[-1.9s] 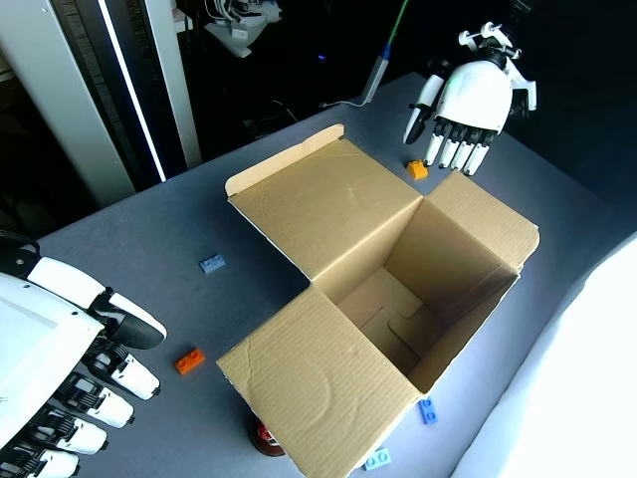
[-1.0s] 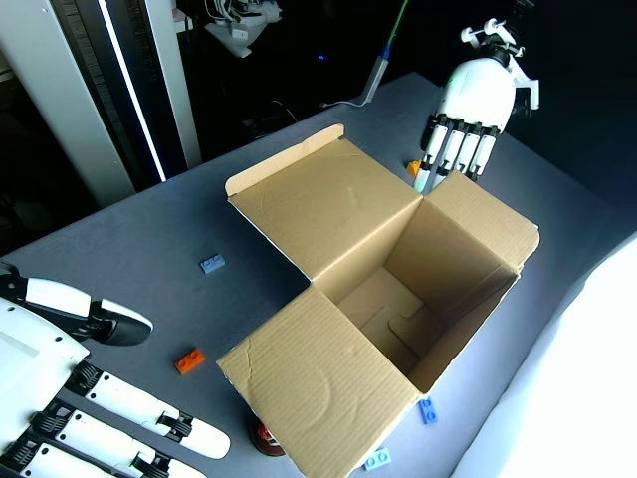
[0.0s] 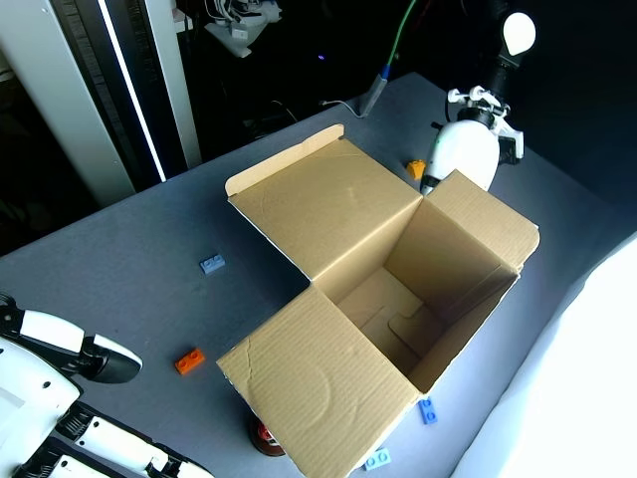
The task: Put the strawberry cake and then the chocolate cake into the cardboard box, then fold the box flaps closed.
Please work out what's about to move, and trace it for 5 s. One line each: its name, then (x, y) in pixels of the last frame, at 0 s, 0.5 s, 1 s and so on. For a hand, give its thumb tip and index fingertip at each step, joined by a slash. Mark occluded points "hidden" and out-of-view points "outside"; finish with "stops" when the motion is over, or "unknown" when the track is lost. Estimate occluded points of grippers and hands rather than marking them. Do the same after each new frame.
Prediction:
left robot hand: (141, 366)/(219, 476) (144, 361)/(224, 472) (145, 359)/(224, 471) (145, 358)/(223, 469) (145, 356)/(223, 468) (149, 355)/(228, 464) (150, 356)/(227, 467) (152, 353)/(228, 468) (147, 357)/(229, 466) stops
right robot hand: (430, 194)/(413, 229) (448, 209)/(439, 244) (451, 216)/(442, 246) (455, 222)/(446, 247) (458, 229)/(449, 249) (455, 225)/(446, 245) (462, 207)/(457, 226) (469, 184)/(475, 201) (487, 165)/(494, 181) (510, 151)/(518, 165) (510, 148)/(518, 161)

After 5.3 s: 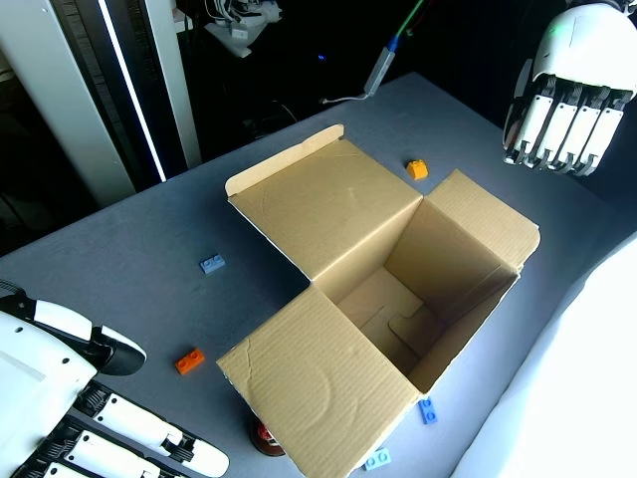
strawberry cake: (542, 127) hidden (472, 175) (453, 204) (434, 233) (434, 253) (408, 311) (388, 319) (385, 286) stops
left robot hand: (145, 357)/(228, 468) (146, 355)/(228, 466) (147, 359)/(230, 466) (149, 357)/(230, 467) (152, 355)/(231, 467) (160, 349)/(237, 462) (161, 349)/(238, 460) (159, 355)/(240, 462) (160, 368)/(251, 467) (194, 378)/(281, 475) (235, 390)/(300, 465)
right robot hand: (507, 147)/(514, 159) (483, 146)/(474, 163) (446, 174)/(429, 194) (416, 209)/(395, 230) (395, 238)/(371, 262) (398, 250)/(382, 293) (398, 229)/(394, 312) (426, 201)/(441, 297) (474, 174)/(509, 258) (526, 157)/(547, 220) (504, 152)/(507, 201)

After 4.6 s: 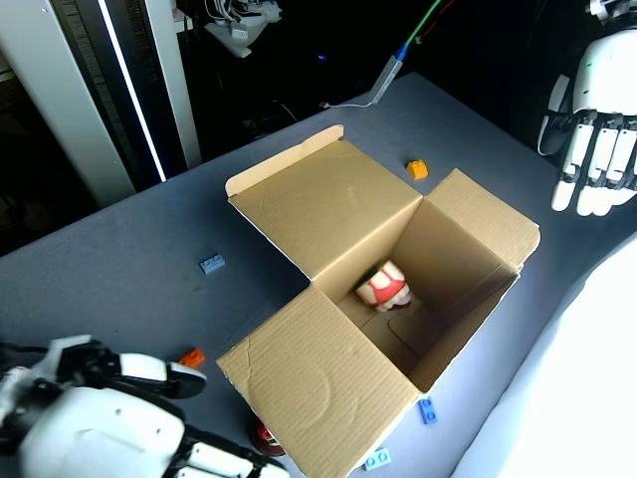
chocolate cake: (272, 433) hidden hidden hidden hidden (242, 414) (228, 440) (228, 460) (290, 403) (333, 363) hidden
left robot hand: (205, 380)/(290, 476) (244, 393)/(303, 461) (251, 395)/(301, 455) (257, 398)/(299, 449) (259, 399)/(294, 444) (254, 395)/(283, 440) (231, 425)/(259, 455) (224, 451)/(256, 464) (290, 387)/(328, 417) (354, 324)/(401, 353) (392, 292)/(444, 301)
right robot hand: (542, 152)/(557, 209) (492, 152)/(492, 198) (483, 154)/(483, 195) (474, 157)/(475, 191) (467, 158)/(468, 189) (464, 159)/(466, 189) (463, 159)/(464, 189) (464, 160)/(464, 189) (463, 161)/(464, 190) (464, 163)/(466, 191) (466, 166)/(469, 191)

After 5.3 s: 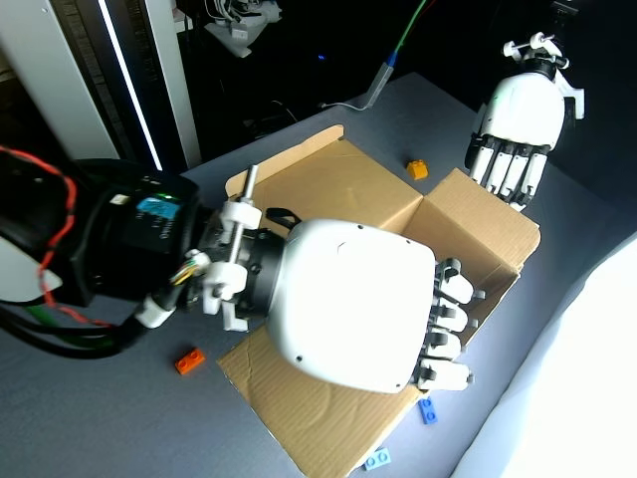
left robot hand: (403, 289)/(453, 301) (396, 284)/(440, 295) (389, 231)/(498, 293) (375, 221)/(502, 331) (339, 255)/(453, 407) (271, 325)/(353, 476) (220, 366)/(282, 476) (199, 375)/(253, 476) (207, 354)/(252, 462) (244, 319)/(294, 420) (266, 318)/(318, 426)
right robot hand: (469, 166)/(472, 191) (466, 169)/(473, 192) (466, 170)/(474, 194) (473, 165)/(494, 196) (465, 158)/(499, 200) (432, 149)/(468, 207) (407, 147)/(436, 217) (394, 154)/(417, 225) (387, 159)/(408, 230) (385, 159)/(407, 231) (429, 155)/(465, 225)

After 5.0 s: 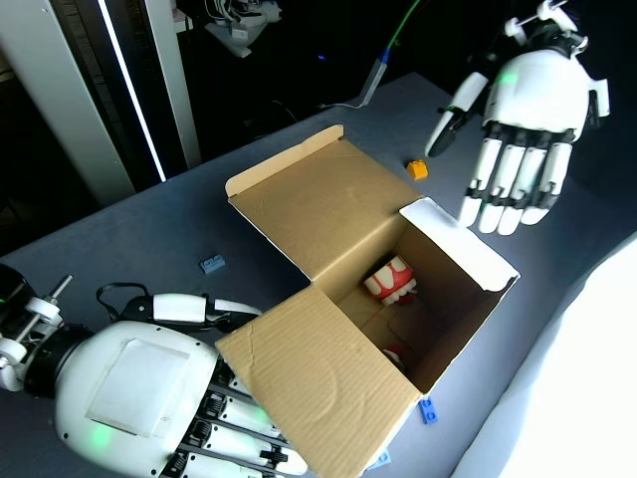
cardboard box: (368, 298) (374, 283) (378, 274) (378, 273) (378, 273) (378, 273) (378, 273) (378, 273) (378, 273) (393, 272) (403, 277)
left robot hand: (266, 318)/(318, 426) (284, 276)/(347, 378) (303, 242)/(373, 326) (321, 234)/(390, 303) (328, 235)/(398, 303) (315, 246)/(391, 338) (278, 271)/(351, 395) (233, 301)/(294, 453) (233, 297)/(295, 446) (230, 299)/(290, 445) (229, 300)/(287, 443)
right robot hand: (429, 155)/(465, 225) (441, 153)/(474, 220) (418, 141)/(437, 203) (387, 123)/(391, 182) (362, 113)/(361, 163) (350, 114)/(353, 158) (340, 119)/(347, 161) (325, 125)/(338, 163) (326, 128)/(345, 165) (338, 107)/(350, 163) (353, 109)/(364, 181)

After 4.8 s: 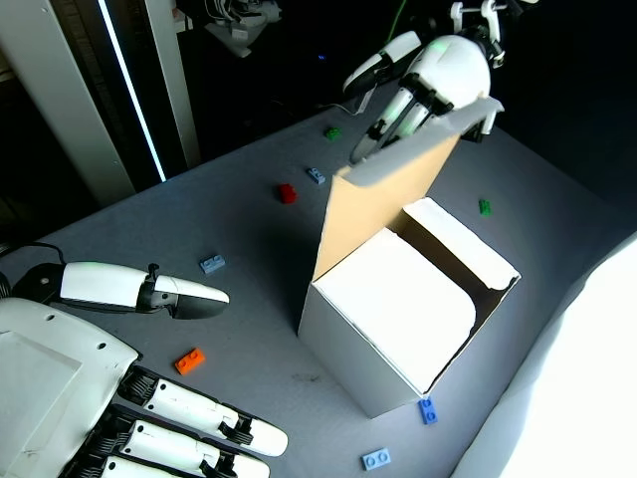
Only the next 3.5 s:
cardboard box: (402, 271) (405, 287) (407, 304) stops
left robot hand: (228, 301)/(287, 444) (229, 298)/(289, 440) (231, 295)/(291, 436) (236, 289)/(299, 428) (234, 291)/(295, 430) (234, 291)/(295, 430) (234, 292)/(274, 419) (235, 294)/(240, 402)
right robot hand: (345, 94)/(353, 162) (364, 132)/(379, 210) (383, 170)/(405, 258) (383, 184)/(404, 269) (402, 165)/(429, 248) (412, 120)/(440, 193) (402, 94)/(430, 152) (379, 80)/(406, 119)

